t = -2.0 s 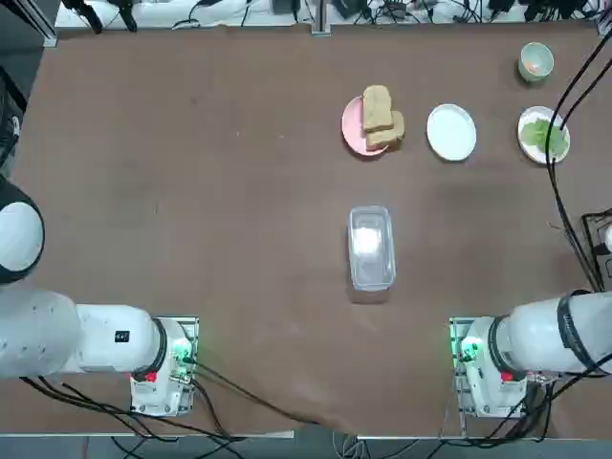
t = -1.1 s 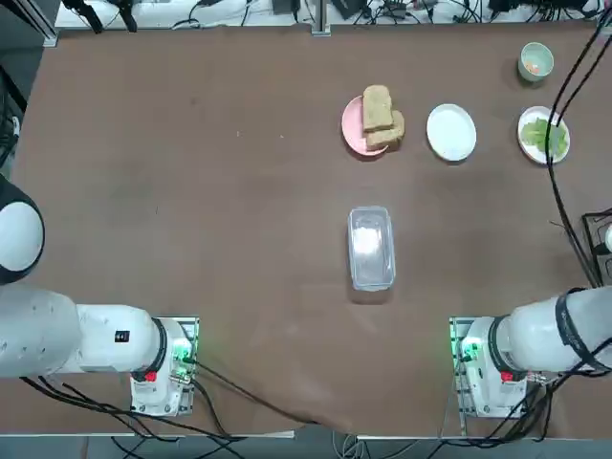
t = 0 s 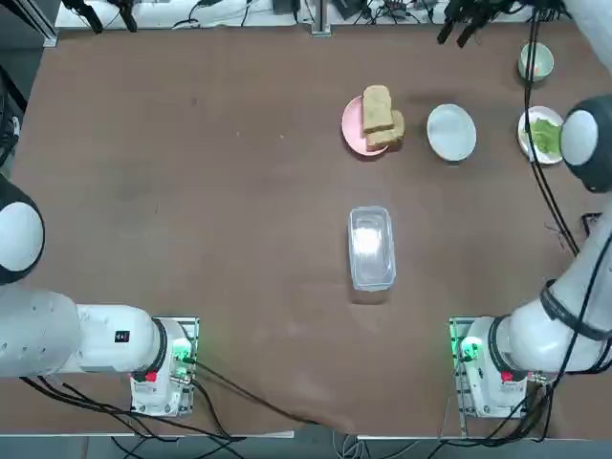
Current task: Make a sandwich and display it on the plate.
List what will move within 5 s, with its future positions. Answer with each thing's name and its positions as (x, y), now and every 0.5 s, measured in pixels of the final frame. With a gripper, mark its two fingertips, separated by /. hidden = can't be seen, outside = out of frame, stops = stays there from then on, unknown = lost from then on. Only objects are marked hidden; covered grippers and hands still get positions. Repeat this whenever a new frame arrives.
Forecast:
bread slice: (377, 108) (377, 108) (377, 108) (377, 108) (377, 108) (377, 108) (377, 108) (377, 108) (377, 108) (378, 100) (381, 77)
right gripper: (440, 42)/(460, 46) (413, 68)/(429, 71) (398, 79)/(408, 83) (388, 82)/(396, 89) (387, 83)/(392, 92) (384, 86)/(389, 94) (382, 89)/(387, 95) (379, 91)/(384, 96) (376, 94)/(382, 96) (377, 85)/(382, 87) (380, 59)/(384, 61)

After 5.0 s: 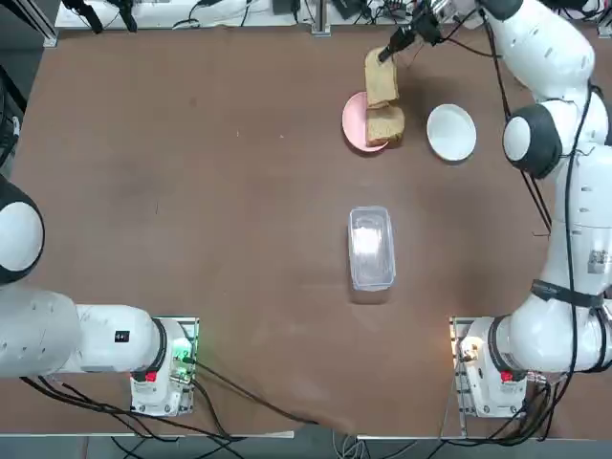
bread slice: (381, 77) (393, 60) (428, 54) (462, 55) (460, 60) (459, 84) (459, 108) (457, 113) (455, 118) (453, 122) (452, 123)
right gripper: (380, 59)/(384, 61) (391, 41)/(396, 43) (427, 32)/(431, 34) (460, 33)/(465, 35) (463, 40)/(469, 41) (463, 65)/(469, 66) (464, 90)/(469, 92) (462, 95)/(467, 97) (460, 101)/(465, 103) (459, 105)/(464, 107) (458, 106)/(463, 108)

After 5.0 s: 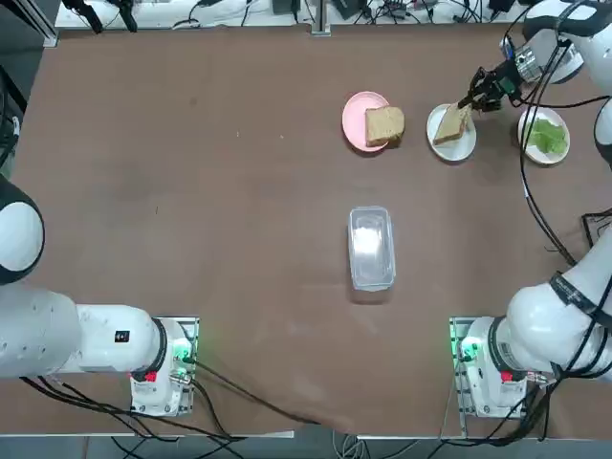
right gripper: (458, 106)/(463, 108) (457, 107)/(462, 109) (456, 106)/(465, 111) (458, 97)/(474, 113) (468, 81)/(483, 100) (480, 65)/(498, 81) (486, 65)/(507, 74) (503, 74)/(525, 72) (517, 74)/(534, 65) (523, 81)/(536, 69) (524, 82)/(536, 72)

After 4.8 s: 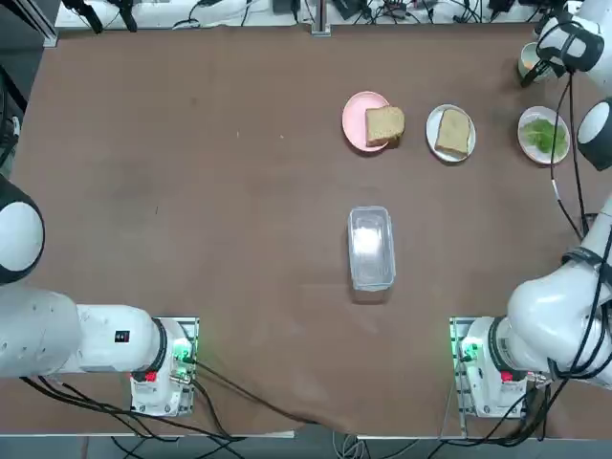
pale green cup: (535, 62) (542, 61) (547, 51) (526, 45) (494, 59) (475, 78) (456, 97) (458, 102) (456, 108) (461, 105) (467, 99)
small orange food pieces: (531, 67) hidden hidden hidden hidden hidden hidden hidden hidden (451, 120) (452, 121)
right gripper: (522, 85)/(535, 73) (526, 79)/(536, 71) (528, 66)/(536, 61) (508, 54)/(514, 49) (480, 57)/(486, 55) (465, 70)/(472, 70) (451, 82)/(457, 85) (458, 87)/(461, 91) (458, 93)/(461, 98) (464, 90)/(466, 95) (472, 85)/(473, 90)

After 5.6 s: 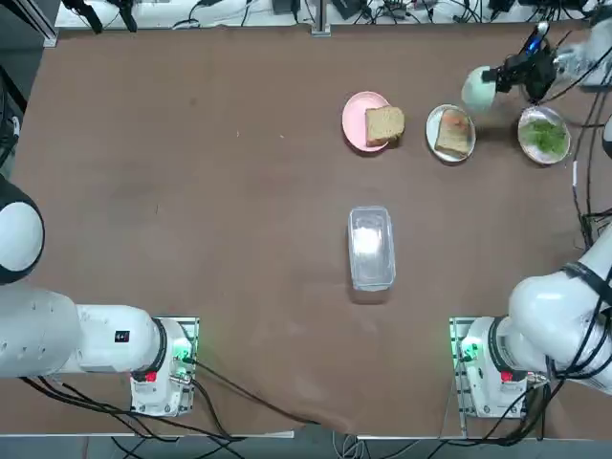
pale green cup: (479, 89) (511, 75) (535, 60) (537, 61) (534, 65) stops
right gripper: (482, 77)/(484, 81) (502, 70)/(507, 71) (518, 69)/(525, 66) (519, 75)/(527, 69) (514, 79)/(527, 71) (511, 77)/(529, 67) (521, 76)/(535, 66) (531, 76)/(540, 65) (547, 116)/(555, 105) (539, 143)/(548, 132) (538, 148)/(547, 136)

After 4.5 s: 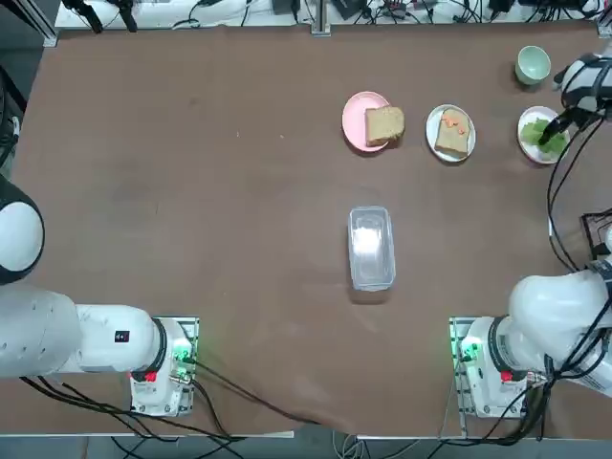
green lettuce leaf: (544, 137) (544, 137) (544, 136) (545, 135) (544, 127) (534, 105) (519, 87) (489, 79) (470, 78) (459, 90) (456, 105)
right gripper: (539, 143)/(548, 132) (538, 148)/(547, 136) (541, 151)/(548, 141) (546, 150)/(550, 143) (551, 136)/(554, 133) (541, 113)/(544, 109) (526, 92)/(529, 88) (497, 81)/(500, 78) (480, 78)/(482, 76) (469, 89)/(473, 86) (467, 104)/(471, 101)

